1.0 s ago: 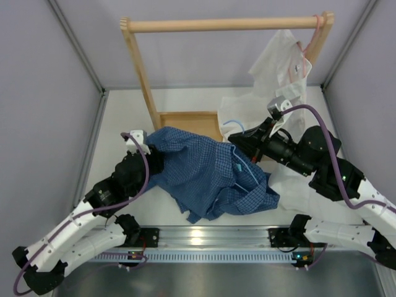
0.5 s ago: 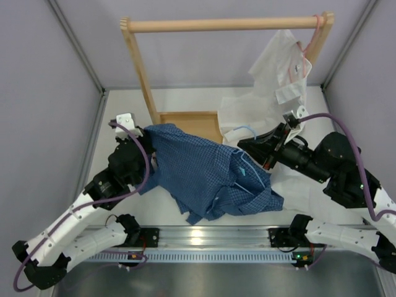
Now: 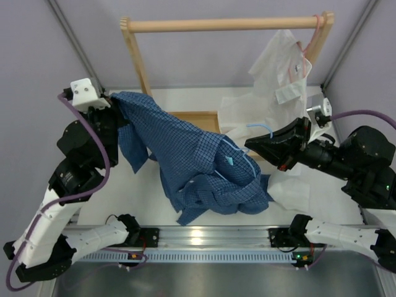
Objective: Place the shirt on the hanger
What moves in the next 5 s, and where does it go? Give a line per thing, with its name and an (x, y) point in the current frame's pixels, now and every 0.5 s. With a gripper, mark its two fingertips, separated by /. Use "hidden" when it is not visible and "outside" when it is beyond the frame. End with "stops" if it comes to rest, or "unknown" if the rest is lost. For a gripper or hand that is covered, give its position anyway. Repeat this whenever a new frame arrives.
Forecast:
blue checked shirt: (195, 161) (195, 170) (201, 180) (208, 191) (210, 195) (210, 196) (208, 196) (211, 189) (227, 165) (232, 149) (231, 137)
light blue hanger: (238, 157) (224, 153) (223, 161) (226, 172) (226, 176) (227, 178) (228, 179) (233, 166) (253, 120) (252, 92) (242, 75)
robot's left gripper: (114, 96)/(114, 96) (119, 119)/(119, 119) (127, 117)/(153, 120) (201, 147)/(201, 174) (209, 172)/(209, 172) (209, 173)/(209, 174) (208, 176)/(208, 177) (206, 145)/(209, 167) (131, 116)/(157, 124) (111, 161)/(134, 161) (112, 163)/(134, 164)
robot's right gripper: (245, 142)/(245, 141) (231, 142)/(231, 142) (223, 141)/(223, 141) (230, 165)/(230, 165) (232, 168)/(232, 168) (257, 190)/(261, 169) (246, 201)/(247, 191) (252, 186)/(252, 186) (269, 149)/(270, 149) (298, 82)/(299, 82) (238, 133)/(239, 133)

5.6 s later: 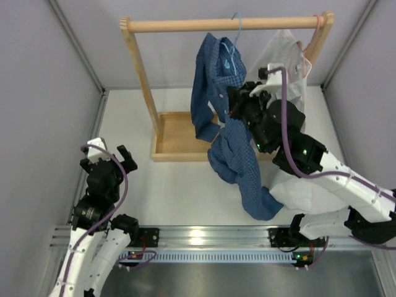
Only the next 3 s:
blue checked shirt: (230, 124) (218, 132) (214, 135) (215, 127) (214, 129) stops
light blue hanger: (231, 54) (206, 54) (198, 57) stops
robot's left gripper: (105, 162)/(128, 153) (106, 162)/(129, 153) (105, 162)/(128, 153) (111, 159)/(134, 154) stops
robot's right gripper: (228, 87)/(229, 87) (197, 86)/(198, 86) (186, 97)/(215, 94) (252, 145)/(278, 140) (262, 164)/(287, 160) (266, 163)/(292, 160) (268, 162)/(294, 160)

